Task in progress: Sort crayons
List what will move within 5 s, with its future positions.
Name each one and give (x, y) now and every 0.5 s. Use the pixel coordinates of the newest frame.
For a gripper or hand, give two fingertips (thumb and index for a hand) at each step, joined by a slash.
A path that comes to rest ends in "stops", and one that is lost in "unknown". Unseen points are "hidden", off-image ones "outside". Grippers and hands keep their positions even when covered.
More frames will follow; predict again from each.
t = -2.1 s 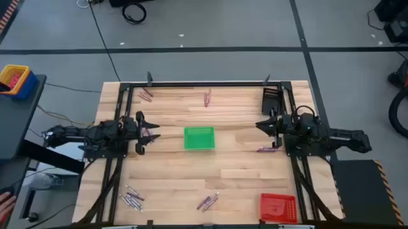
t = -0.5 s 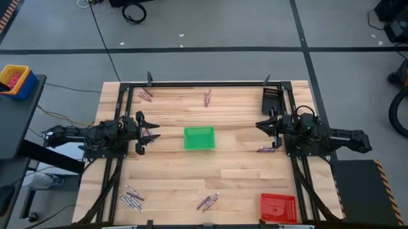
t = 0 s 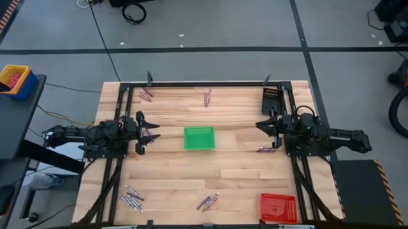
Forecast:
robot's right gripper: (256, 125)/(256, 123) (256, 125)/(256, 123) (260, 122)/(260, 120) (290, 101)/(290, 99) (243, 110)/(244, 107) (247, 129)/(248, 120) (258, 155)/(258, 146) (263, 159)/(262, 150) (264, 160)/(263, 152) (264, 161)/(263, 153) (263, 161)/(263, 157)

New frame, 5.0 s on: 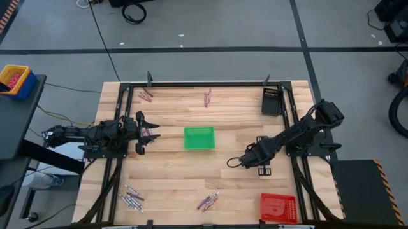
robot's right gripper: (263, 161)/(263, 157) (265, 162)/(264, 159) (266, 161)/(264, 158) (267, 162)/(266, 159) (266, 161)/(265, 160) (252, 162)/(252, 161) (252, 129)/(252, 128) (265, 89)/(266, 88) (269, 94)/(270, 93) (263, 95)/(268, 94) (258, 115)/(262, 112)

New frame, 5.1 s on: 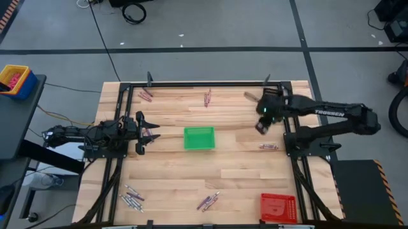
silver pen: (268, 146) hidden hidden hidden hidden hidden hidden (273, 123) (273, 121) (273, 119) hidden
human hand: outside outside outside outside outside outside outside outside outside (365, 113)/(367, 117) (305, 80)/(308, 83)
robot's right gripper: (259, 124)/(263, 120) (266, 152)/(266, 146) (268, 152)/(268, 147) (267, 152)/(267, 147) (264, 150)/(264, 148) (263, 150)/(264, 148) (269, 162)/(269, 161) (274, 206)/(275, 204) (278, 211)/(279, 210) (277, 200)/(278, 194) (271, 157)/(272, 151)

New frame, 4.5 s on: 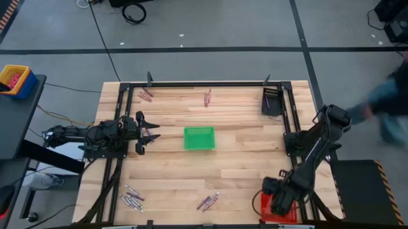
silver pen: (273, 119) hidden hidden hidden (273, 119) (273, 119) (273, 119) hidden (271, 128) hidden hidden
human hand: (365, 113)/(367, 117) (305, 80)/(308, 83) (246, 46)/(249, 50) (170, 19)/(174, 22) (113, 4)/(117, 6) outside outside outside outside outside outside
robot's right gripper: (277, 200)/(278, 194) (271, 157)/(272, 151) (266, 137)/(267, 131) (265, 125)/(267, 120) (270, 115)/(272, 110) (268, 120)/(269, 115) (272, 121)/(272, 116) (272, 122)/(272, 119) (271, 127)/(271, 125) (256, 138)/(256, 136) (230, 141)/(230, 139)

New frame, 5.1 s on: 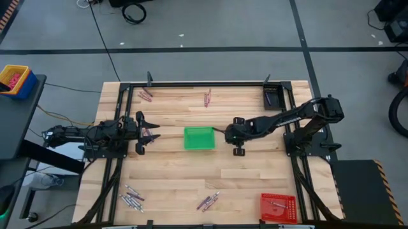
silver pen: hidden hidden hidden (231, 142) (230, 141) (228, 140) (223, 140) (213, 140) (202, 139) (197, 139) (198, 138)
robot's right gripper: (230, 140)/(230, 138) (223, 143)/(223, 137) (231, 142)/(232, 137) (230, 143)/(230, 140) (230, 142)/(230, 141) (226, 143)/(226, 141) (219, 134)/(220, 132) (193, 142)/(193, 140) (194, 137)/(194, 136) (195, 139)/(195, 133) (214, 197)/(211, 191)

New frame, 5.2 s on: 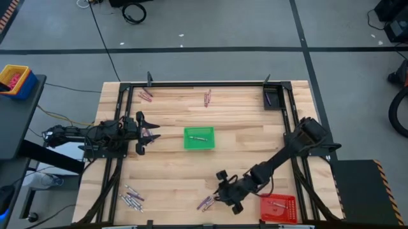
silver pen: (198, 138) (198, 138) (198, 138) (198, 138) (198, 138) (198, 138) (198, 138) (198, 142) (197, 148) stops
silver pen: (212, 199) (212, 199) (212, 199) (212, 199) (209, 183) (206, 164) (202, 144) (200, 139) stops
purple crayon: (203, 203) (203, 203) (203, 203) (203, 203) (198, 197) (191, 190) (185, 183) (183, 181) stops
robot's right gripper: (216, 200)/(213, 194) (216, 196)/(213, 191) (217, 196)/(214, 190) (217, 198)/(214, 192) (217, 197)/(216, 196) (212, 184)/(212, 182) (204, 143)/(204, 142) (203, 155)/(203, 148) (216, 204)/(214, 197) (213, 206)/(209, 199) (213, 205)/(210, 200)

